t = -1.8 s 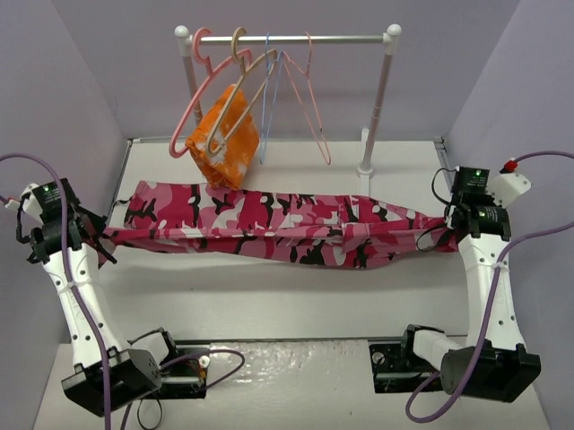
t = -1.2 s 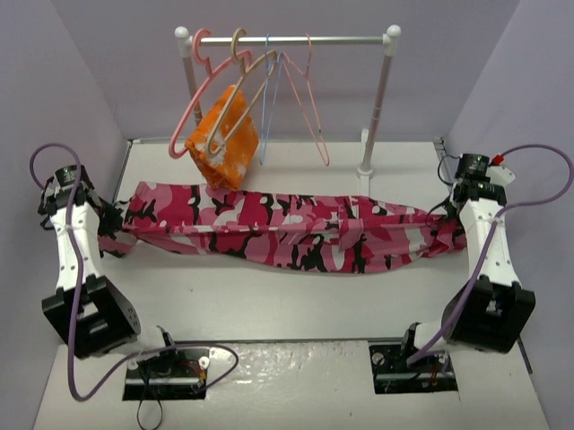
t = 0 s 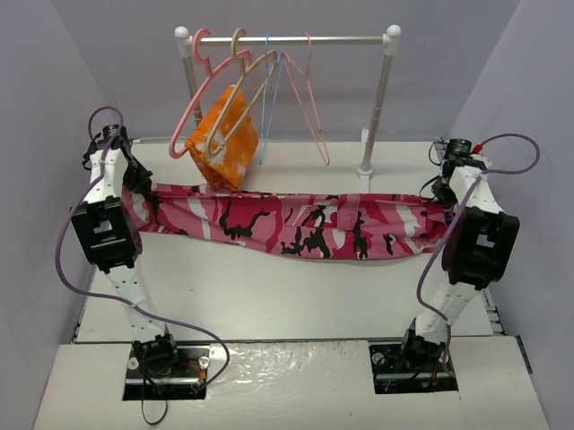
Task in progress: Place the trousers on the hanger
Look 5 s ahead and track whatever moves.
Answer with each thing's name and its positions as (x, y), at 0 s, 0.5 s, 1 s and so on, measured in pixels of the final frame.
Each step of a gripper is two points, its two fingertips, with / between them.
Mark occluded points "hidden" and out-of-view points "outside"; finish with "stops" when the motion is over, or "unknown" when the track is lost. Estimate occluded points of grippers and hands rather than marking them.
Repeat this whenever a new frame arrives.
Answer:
pink camouflage trousers: (296, 224) (298, 221) (298, 221) (298, 221) (298, 232) (296, 238) (296, 240) (299, 238) stops
robot's left gripper: (145, 194)/(147, 192) (134, 189)/(148, 179) (127, 199)/(146, 186) (151, 217)/(153, 215) (135, 245)/(137, 244) (126, 244)/(134, 235) (142, 250)/(151, 241) (143, 239)/(151, 232) (124, 220)/(143, 204) (108, 249)/(128, 233) (116, 252)/(132, 243)
robot's right gripper: (444, 201)/(445, 203) (453, 188)/(462, 196) (436, 169)/(458, 186) (412, 222)/(416, 225) (434, 238)/(439, 243) (404, 213)/(419, 224) (389, 217)/(401, 226) (408, 206)/(417, 215) (411, 180)/(431, 196) (383, 189)/(409, 203) (364, 207)/(391, 216)

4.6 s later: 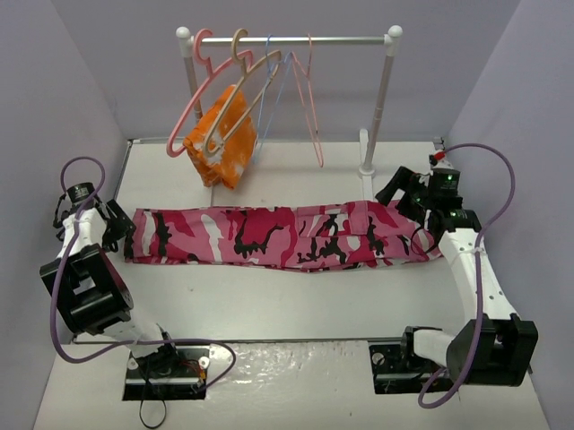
robot's left gripper: (109, 249)/(129, 235) (117, 252)/(132, 243) (121, 252)/(132, 246) (121, 254)/(130, 247) (128, 248)/(134, 244) (124, 242)/(126, 241) (122, 252)/(124, 251) (122, 252)/(124, 251) (125, 254)/(127, 253) (128, 263)/(130, 261) (115, 268)/(125, 261)
robot's right gripper: (377, 195)/(403, 209) (363, 208)/(391, 217) (361, 211)/(388, 218) (358, 220)/(386, 228) (351, 227)/(377, 235) (351, 227)/(377, 235) (359, 227)/(385, 237) (368, 244)/(393, 258) (380, 251)/(391, 258) (402, 258)/(403, 260) (398, 246)/(413, 257)

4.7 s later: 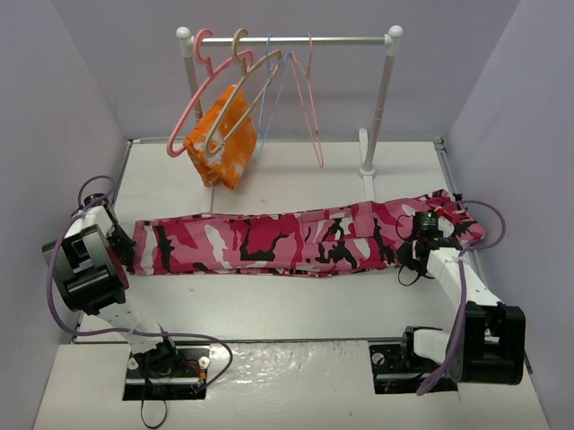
robot's left gripper: (126, 265)/(128, 264) (103, 257)/(120, 242) (145, 227)/(152, 222) (148, 227)/(152, 223) (140, 228)/(149, 220) (143, 256)/(151, 250) (128, 262)/(134, 255) (142, 244)/(150, 237) (142, 243)/(149, 236) (141, 243)/(146, 238) (110, 246)/(132, 229)
robot's right gripper: (401, 259)/(403, 261) (400, 218)/(418, 230) (387, 202)/(395, 207) (407, 204)/(414, 210) (400, 189)/(409, 196) (375, 255)/(384, 262) (385, 244)/(393, 252) (427, 205)/(431, 209) (435, 223)/(438, 227) (451, 227)/(454, 231) (415, 175)/(433, 192)

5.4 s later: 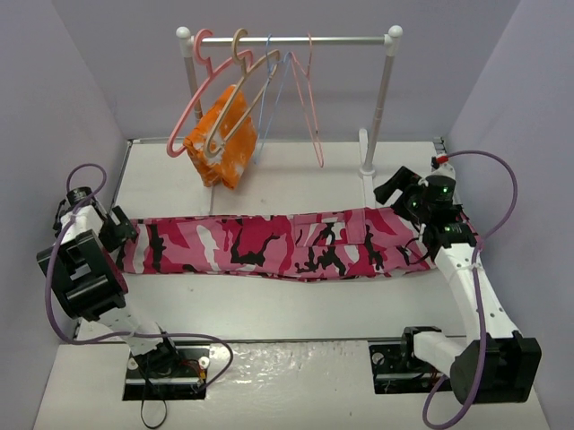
pink camouflage trousers: (302, 245) (302, 245) (303, 245) (285, 242) (241, 243) (245, 243) (264, 242) (274, 243) (276, 240) (277, 242) (278, 244)
robot's left gripper: (105, 259)/(133, 242) (116, 261)/(142, 247) (132, 253)/(135, 251) (86, 185)/(89, 182) (58, 177)/(61, 174) (198, 186)/(200, 184) (274, 192)/(277, 191) (305, 202)/(308, 201) (315, 190)/(318, 190) (334, 206)/(336, 205) (343, 226)/(346, 226)
robot's right gripper: (377, 190)/(400, 203) (371, 205)/(395, 216) (371, 207)/(395, 218) (370, 214)/(394, 225) (367, 215)/(392, 224) (369, 198)/(394, 207) (371, 191)/(396, 200) (372, 193)/(399, 201) (373, 193)/(400, 201) (375, 193)/(402, 202) (376, 198)/(403, 206)

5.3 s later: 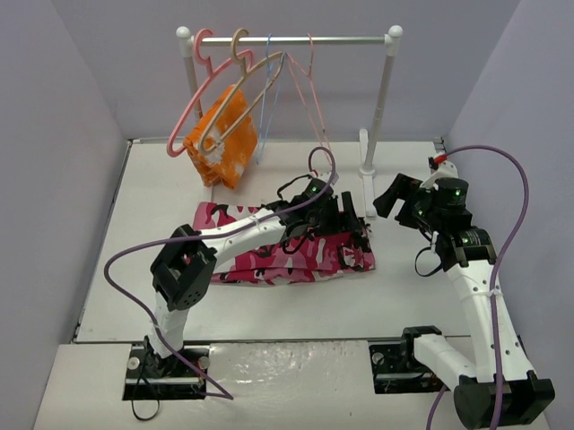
robot's left gripper: (340, 232)/(362, 229) (301, 222)/(315, 222) (227, 263)/(230, 262) (222, 261)/(224, 260) (208, 246)/(210, 245) (206, 265)/(208, 263) (212, 234)/(213, 233) (215, 225)/(216, 224) (213, 217)/(214, 216) (203, 218)/(204, 217) (197, 238)/(199, 236)
robot's right gripper: (375, 202)/(403, 209) (370, 210)/(380, 212) (339, 255)/(340, 256) (355, 238)/(356, 239) (286, 245)/(288, 245) (287, 273)/(288, 273) (302, 275)/(304, 275) (299, 261)/(300, 261) (300, 260)/(301, 260) (303, 262)/(304, 261) (312, 255)/(314, 255)

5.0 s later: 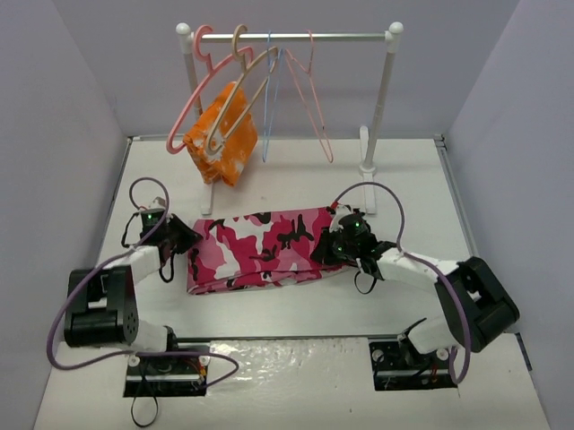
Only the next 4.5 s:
pink camouflage trousers: (277, 249) (287, 253) (298, 258) (304, 260) (309, 262) stops
robot's left gripper: (199, 239)/(200, 237) (202, 260)/(205, 257) (214, 270)/(218, 268) (215, 264)/(229, 258) (184, 156)/(222, 157) (212, 79)/(246, 90) (223, 102)/(244, 109) (228, 107)/(240, 112) (236, 113)/(239, 114) (227, 103)/(230, 104)
robot's right gripper: (311, 258)/(313, 258) (325, 235)/(327, 235) (356, 247)/(361, 250) (380, 238)/(393, 245) (380, 190)/(412, 200) (373, 194)/(405, 200) (371, 200)/(403, 205) (370, 203)/(401, 208) stops

